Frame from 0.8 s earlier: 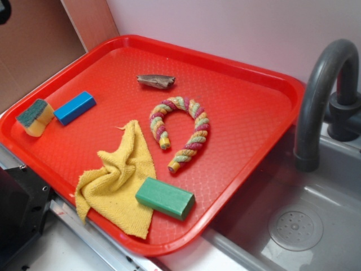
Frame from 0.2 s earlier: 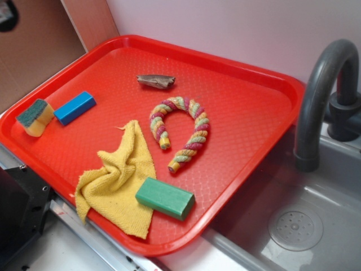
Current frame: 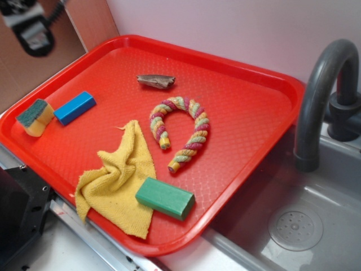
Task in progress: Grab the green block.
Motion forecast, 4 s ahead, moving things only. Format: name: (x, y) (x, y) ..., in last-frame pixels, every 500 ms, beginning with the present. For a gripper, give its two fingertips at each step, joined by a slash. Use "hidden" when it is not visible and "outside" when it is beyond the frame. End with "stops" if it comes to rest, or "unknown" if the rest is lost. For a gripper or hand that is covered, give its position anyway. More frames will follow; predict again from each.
green block: (165, 198) (165, 198) (165, 198) (165, 198) (165, 198) (168, 194) (163, 192) (126, 121) (95, 50)
robot's right gripper: (36, 20)/(49, 50) (134, 59)/(119, 112) (147, 107)/(125, 154) (165, 152)/(144, 194) (180, 178)/(157, 218) (187, 194)/(168, 226) (187, 202)/(170, 232) (160, 108)/(158, 132) outside/(83, 1)

